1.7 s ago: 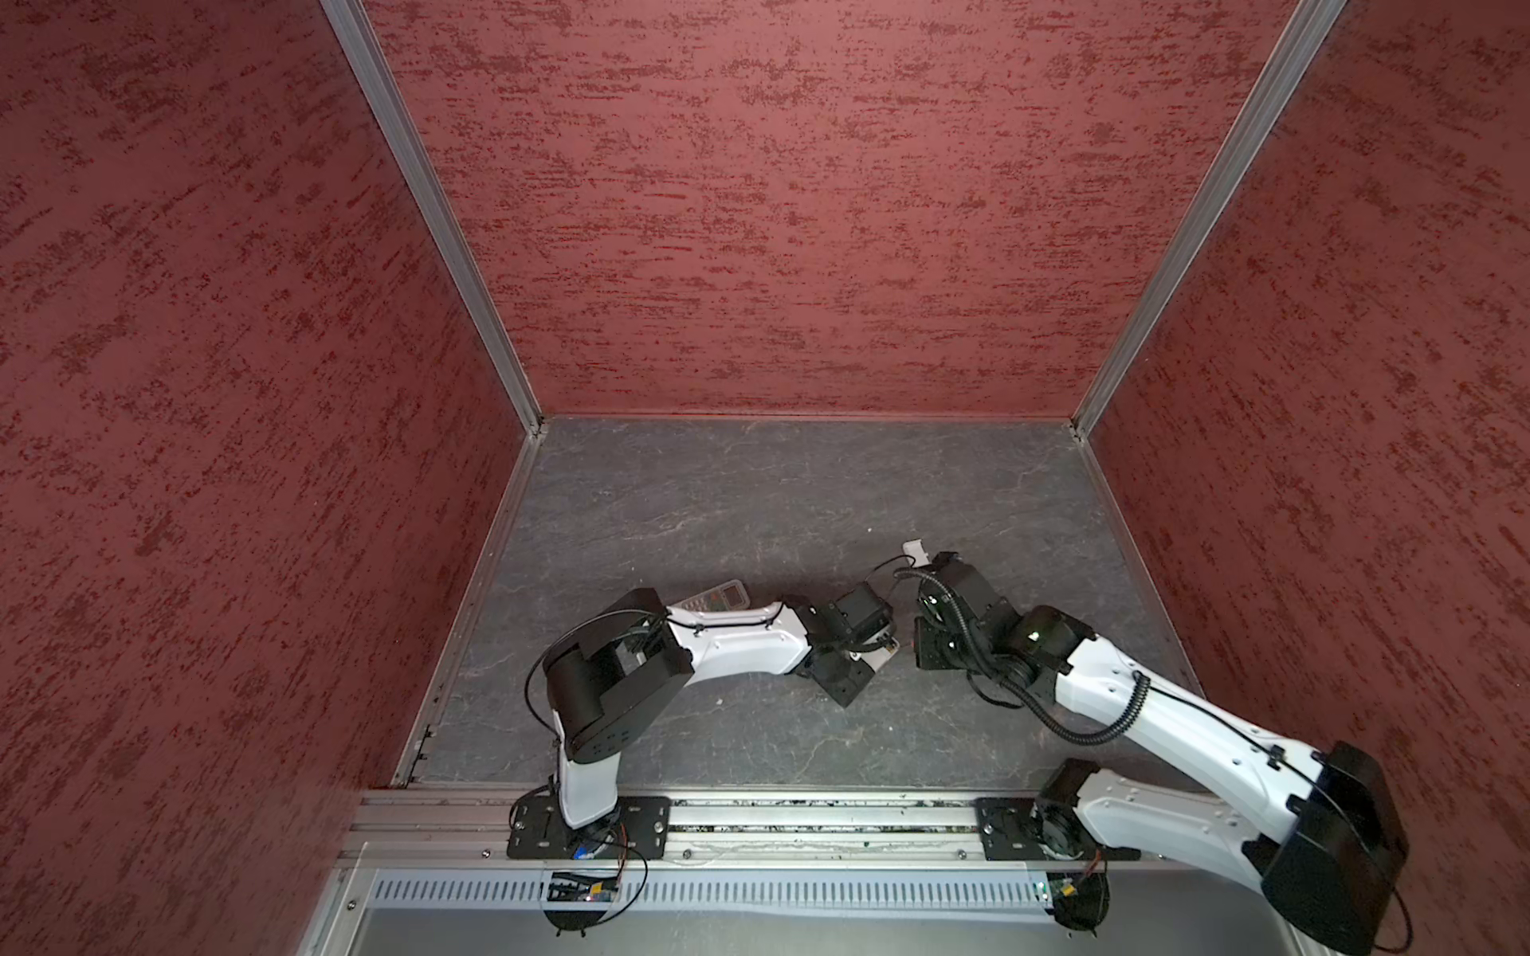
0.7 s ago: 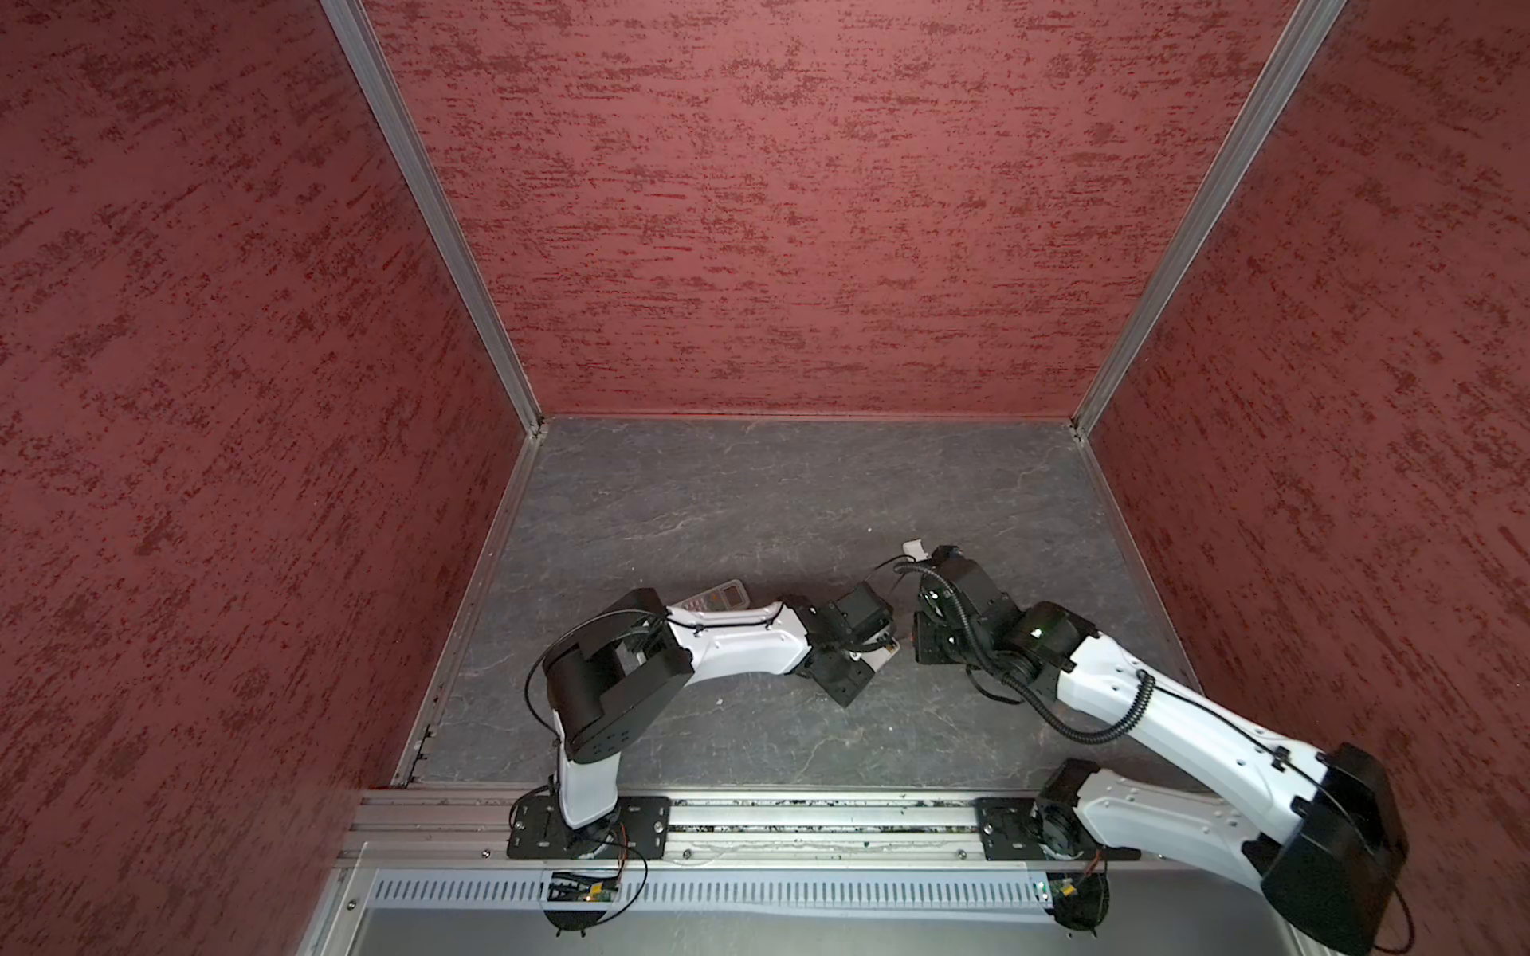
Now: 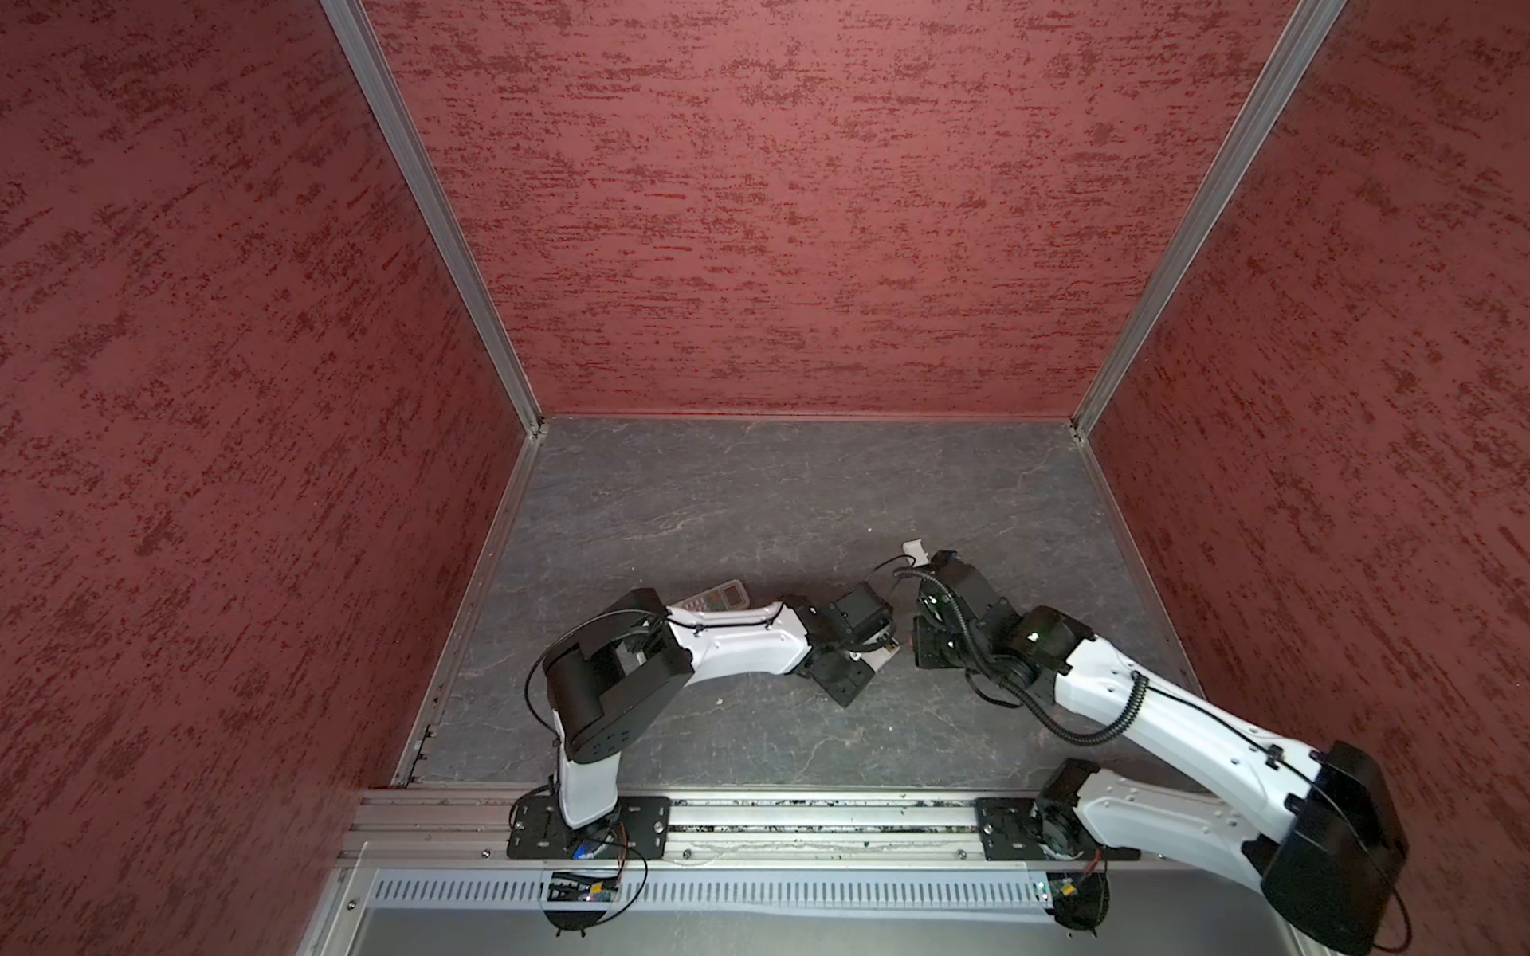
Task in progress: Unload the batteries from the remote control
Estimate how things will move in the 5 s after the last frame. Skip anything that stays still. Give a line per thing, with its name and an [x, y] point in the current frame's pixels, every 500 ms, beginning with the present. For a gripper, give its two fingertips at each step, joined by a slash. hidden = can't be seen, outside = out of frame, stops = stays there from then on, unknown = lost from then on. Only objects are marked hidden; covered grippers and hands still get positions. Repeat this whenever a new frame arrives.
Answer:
robot's left gripper: [832, 668]/[856, 691] [832, 668]/[856, 691] [833, 668]/[856, 691] [833, 668]/[856, 690] [832, 668]/[856, 690] [831, 666]/[855, 689] [830, 665]/[854, 688] [830, 665]/[854, 688] [824, 660]/[853, 687] [785, 637]/[822, 656] [780, 639]/[820, 651]
robot's right gripper: [915, 636]/[926, 636] [915, 637]/[925, 636] [911, 636]/[922, 636] [911, 635]/[921, 635] [911, 634]/[921, 634] [910, 630]/[921, 630] [910, 625]/[921, 626] [911, 600]/[922, 600] [912, 592]/[922, 592] [915, 609]/[925, 609] [909, 653]/[918, 653]

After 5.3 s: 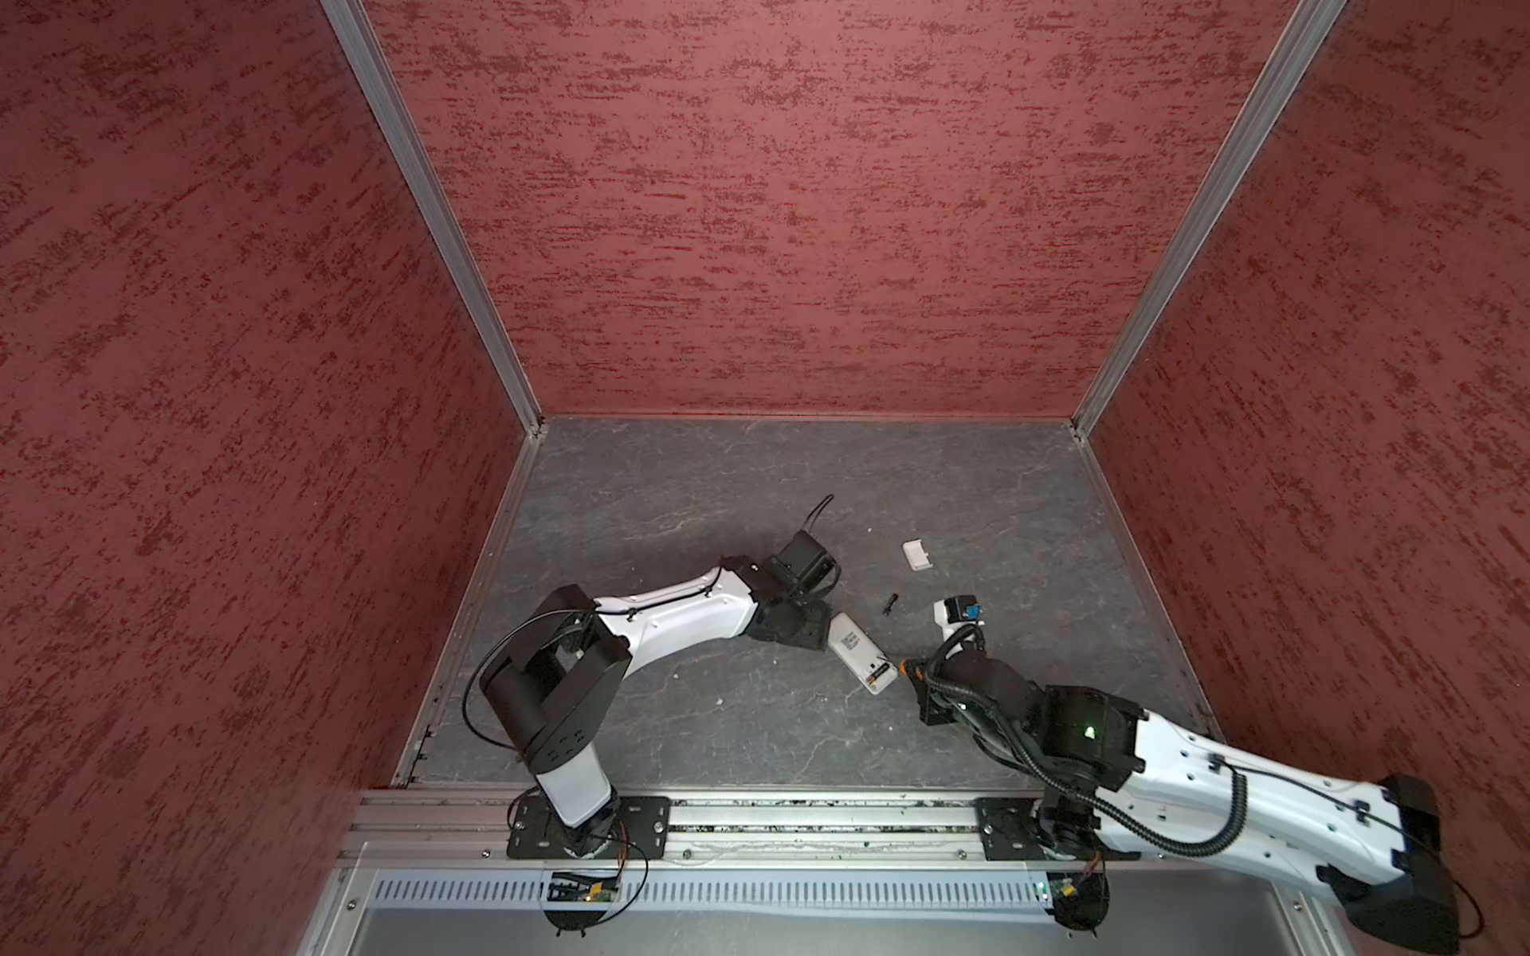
white remote control: [861, 652] [858, 652] [858, 655] [854, 650] [840, 643] [828, 637] stops
orange and black screwdriver: [918, 676] [922, 690] [918, 695] [911, 695] [898, 686] [888, 678] stops
small black battery: [877, 669] [877, 669] [877, 669] [873, 665] [861, 653] [851, 645] stops
robot's left gripper: [784, 626]/[824, 634] [799, 605]/[839, 608] [809, 600]/[849, 603] [811, 604]/[848, 607] [808, 603]/[844, 604] [795, 606]/[831, 607] [786, 616]/[822, 617] [787, 624]/[815, 626] stops
robot's right gripper: [908, 666]/[918, 665] [915, 682]/[925, 682] [910, 690]/[920, 690] [901, 687]/[911, 687] [893, 677]/[903, 677] [881, 668]/[890, 667] [877, 669]/[886, 668] stops

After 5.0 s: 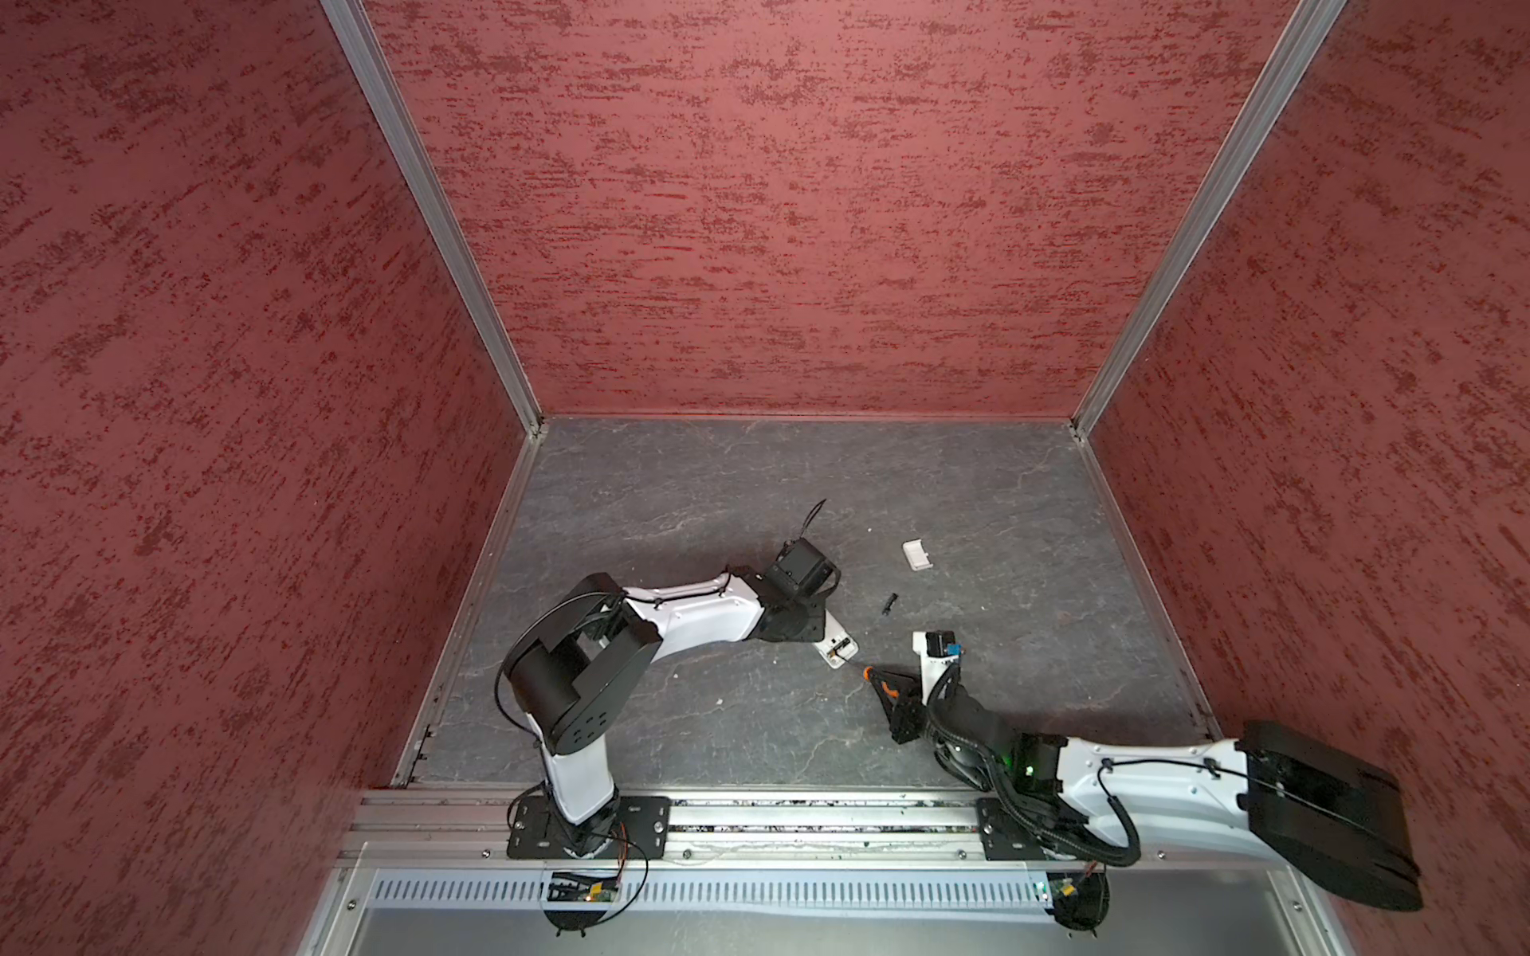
orange and black screwdriver: [882, 686] [877, 684] [877, 679] [885, 671] [899, 657] [909, 648] hidden hidden hidden hidden hidden
small black battery: [839, 645] [839, 648] [841, 648] [851, 640] [894, 631] [934, 626] [954, 625] [975, 624] [971, 624] [969, 624] [961, 614]
robot's left gripper: [796, 625]/[820, 626] [799, 624]/[822, 624] [799, 624]/[823, 624] [799, 624]/[823, 624] [797, 626]/[829, 626] [782, 599]/[825, 597] [692, 586]/[737, 572] [662, 593]/[707, 577] [658, 601]/[703, 584] [660, 607]/[704, 591] [664, 617]/[707, 603]
robot's right gripper: [872, 677]/[880, 676] [868, 675]/[876, 673] [865, 670]/[873, 668] [875, 667]/[884, 665] [888, 660]/[898, 659] [936, 608]/[947, 610] [999, 575]/[1009, 580] [1002, 575]/[1011, 581] [999, 585]/[1014, 595] [998, 593]/[1024, 613] [994, 600]/[1023, 624]

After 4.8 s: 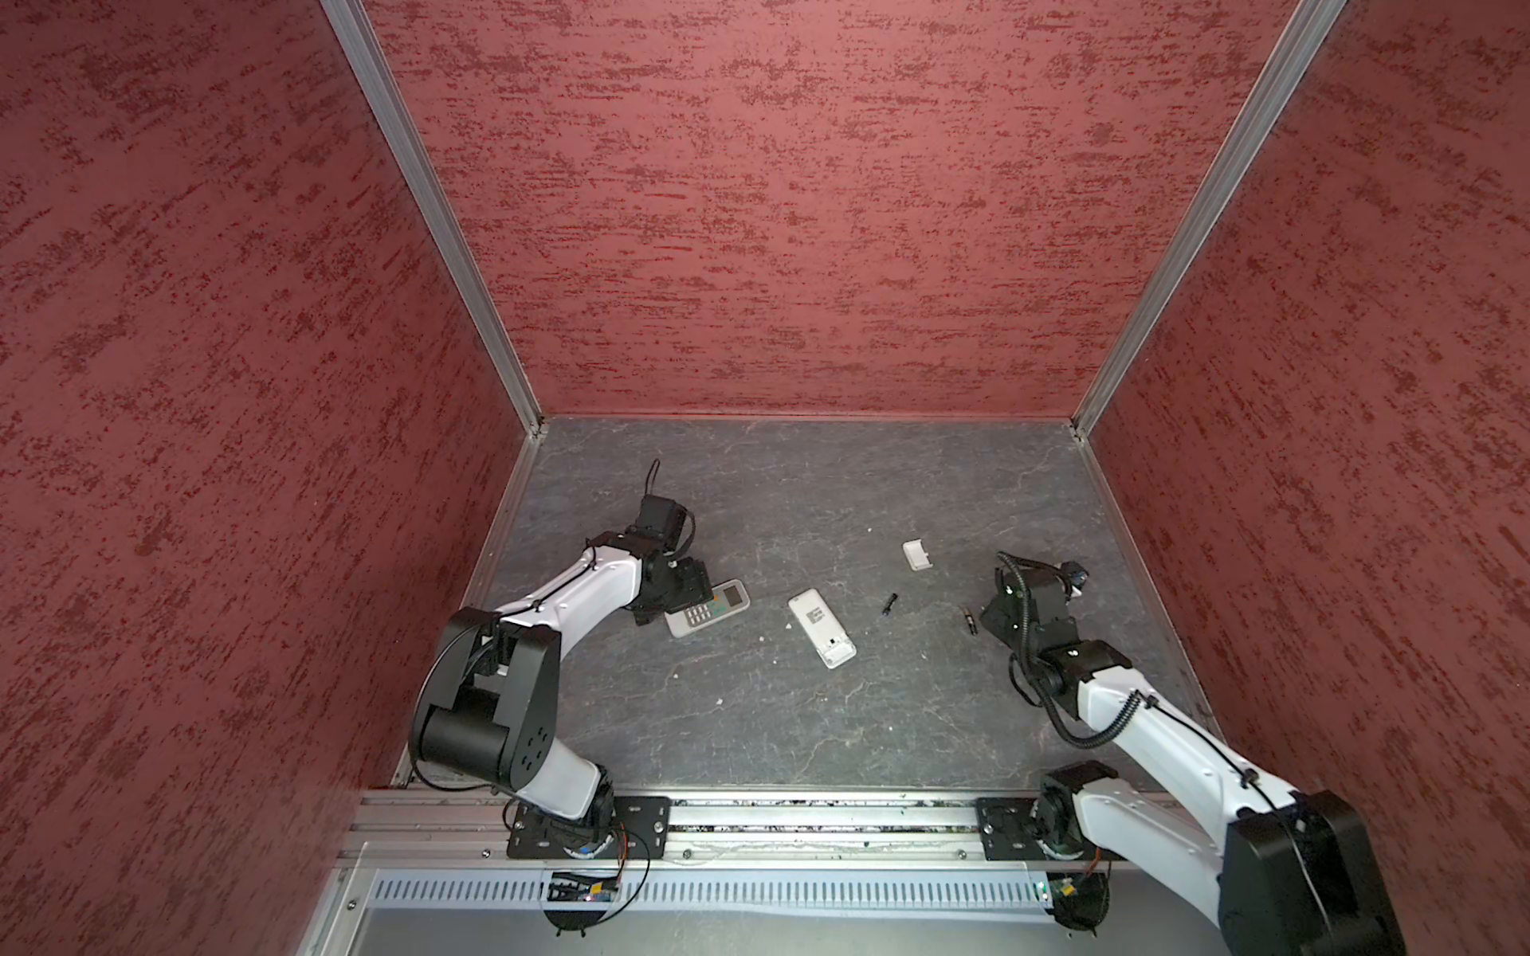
white remote with grey keypad and display: [708, 607] [708, 607] [708, 607] [717, 629] [727, 631] [734, 629] [754, 603] [773, 586] [781, 576] [769, 566] [754, 556]
small black battery: [971, 624] [947, 600] [927, 571] stops
robot's left gripper: [662, 609]/[705, 593] [671, 614]/[715, 603] [681, 592]/[724, 589] [705, 621]/[749, 620] [712, 621]/[755, 625] [722, 611]/[753, 615] [733, 586]/[763, 579] [761, 567]/[788, 555] [766, 560]/[792, 547] [749, 552]/[782, 531] [721, 545]/[751, 516]
robot's right gripper: [996, 599]/[1025, 622] [990, 605]/[1019, 629] [993, 597]/[1021, 621] [989, 596]/[1017, 619] [984, 590]/[1011, 613] [974, 587]/[999, 604] [858, 607]/[881, 606] [780, 596]/[804, 591] [776, 593]/[785, 591] stops

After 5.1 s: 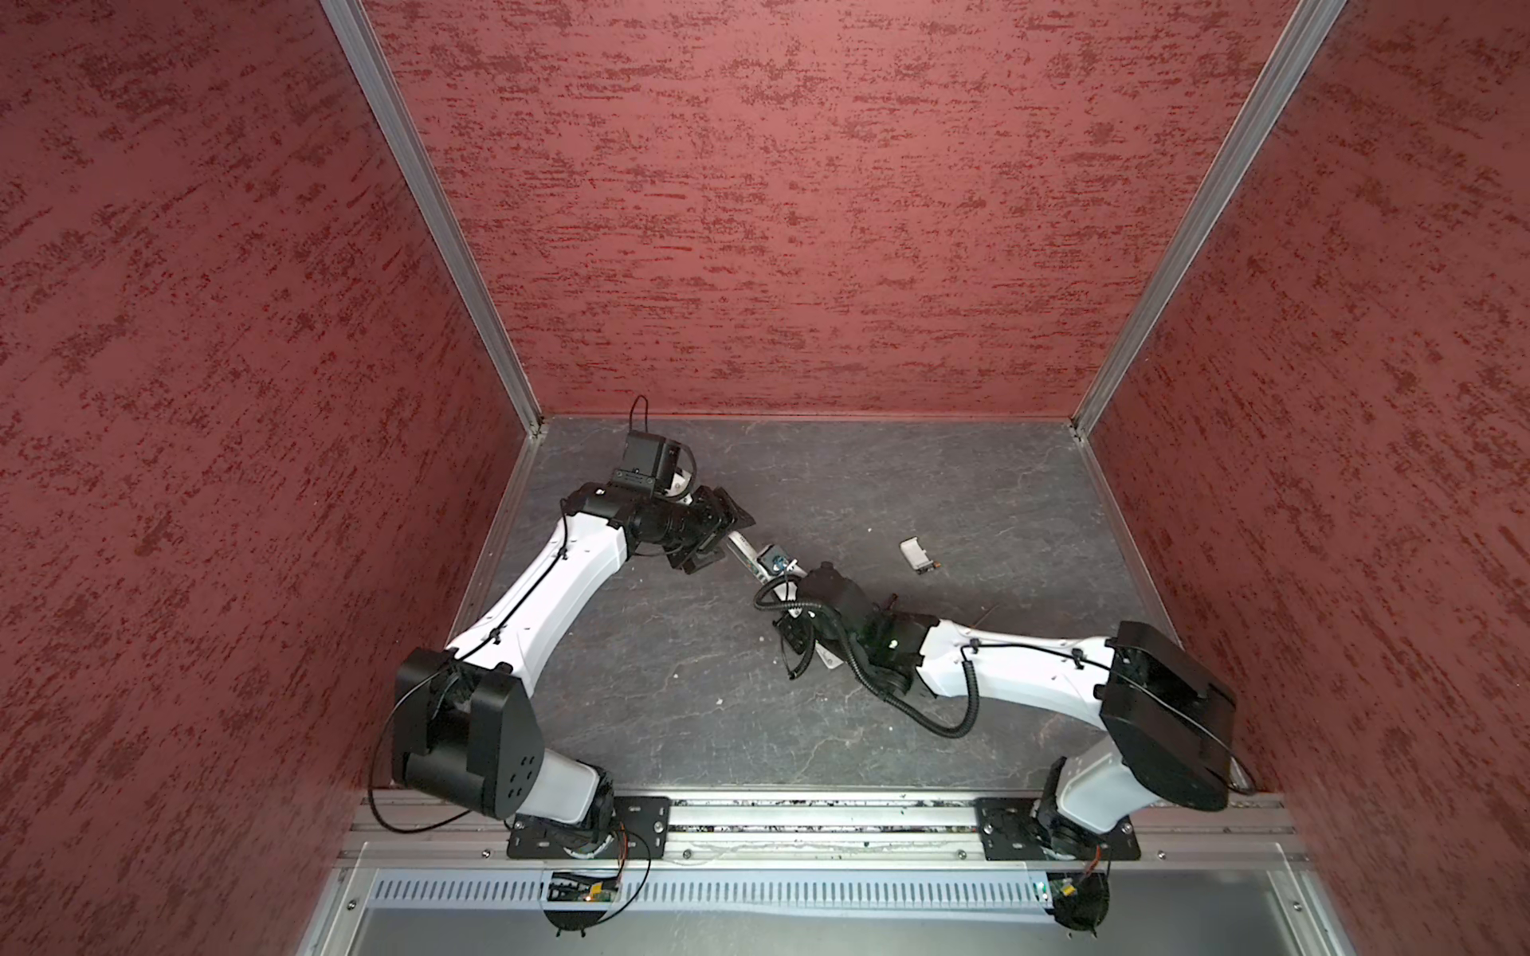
white remote with grey keypad and display: [751, 554] [753, 568] [752, 571] [747, 566] [751, 552] [756, 538] [756, 531] stops
robot's left gripper: [723, 550]/[752, 521] [735, 562]/[753, 540] [736, 560]/[747, 548] [733, 556]/[739, 548] [719, 536]/[722, 529] [745, 527]/[748, 522] [744, 518]/[747, 514] stops
robot's right gripper: [774, 589]/[780, 583] [769, 590]/[775, 583] [765, 581]/[770, 574] [757, 586]/[777, 562] [775, 605]/[809, 576] [809, 541]/[838, 537] [790, 548]/[813, 549] [788, 536]/[808, 538] [786, 525]/[800, 529] stops

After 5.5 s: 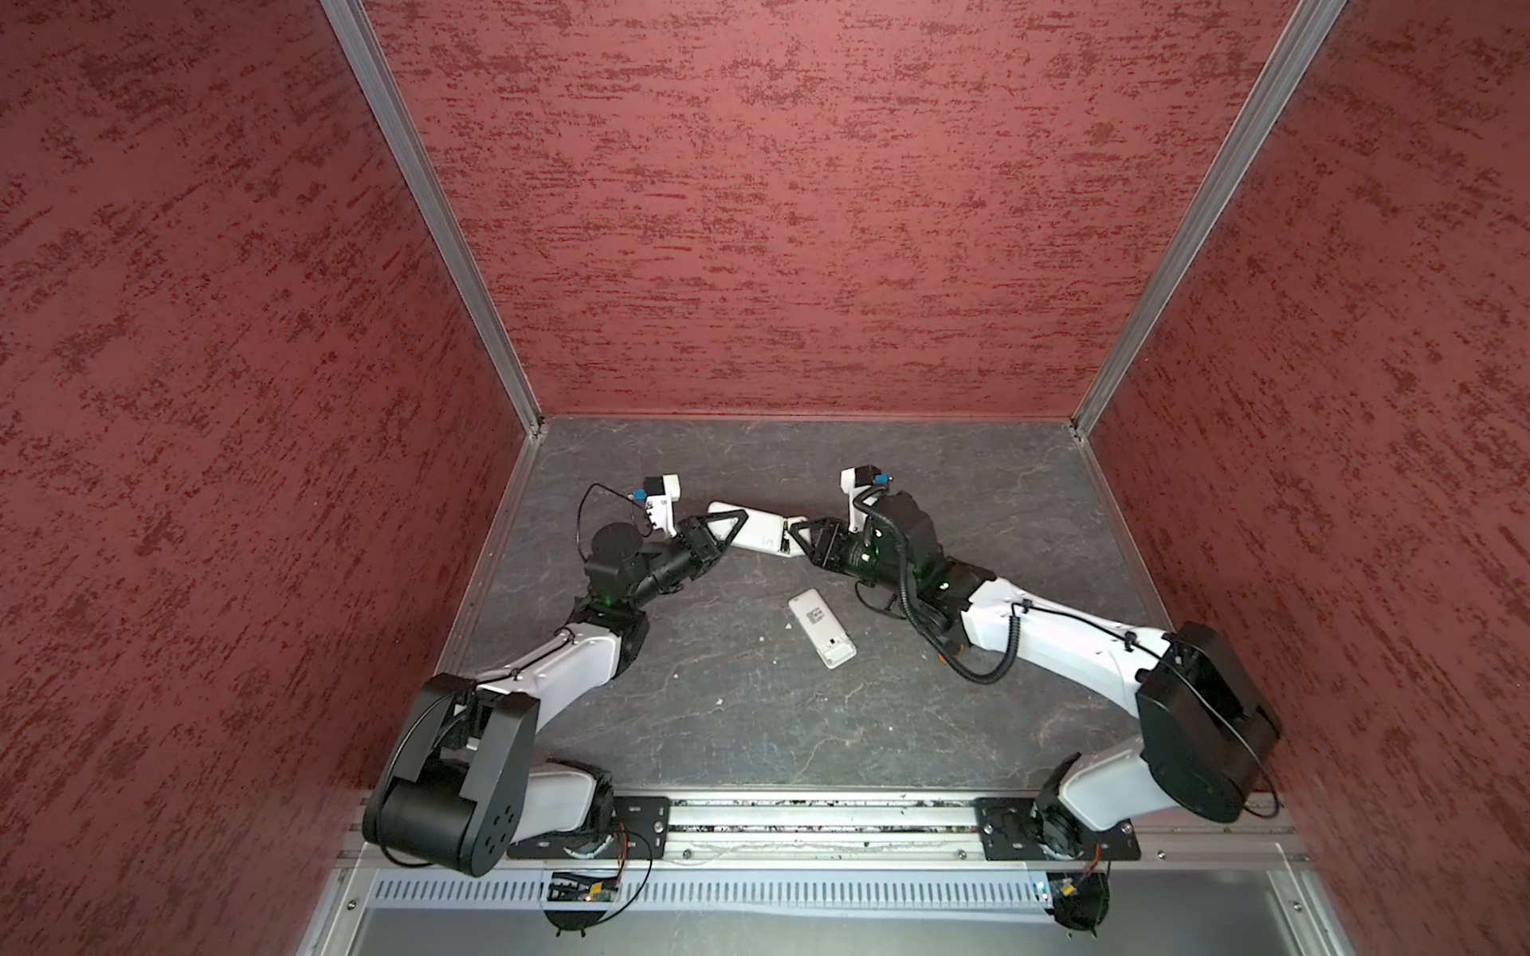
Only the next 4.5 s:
white remote with grey keypad and display: [751, 528] [751, 530] [748, 570] [745, 620] [745, 656] [750, 669] stops
orange and black screwdriver: hidden hidden hidden hidden [961, 641] [961, 641] [961, 641] hidden hidden [925, 590]
small white battery cover: [796, 538] [796, 538] hidden hidden hidden hidden [830, 562] stops
robot's left gripper: [743, 517]/[745, 514] [744, 520]/[746, 516] [740, 537]/[743, 533] [737, 618]/[741, 614] [736, 647]/[742, 643] [734, 663]/[752, 651] [699, 684]/[727, 666] [685, 685]/[715, 666] [690, 662]/[721, 643] [728, 602]/[757, 585]
robot's right gripper: [791, 528]/[800, 530] [791, 526]/[793, 527] [822, 508]/[824, 509] [827, 548]/[830, 548] [819, 548]/[835, 547] [862, 552]/[887, 554] [926, 595]/[956, 605] [951, 630]/[981, 644] [944, 642]/[955, 647] [928, 618]/[941, 622]

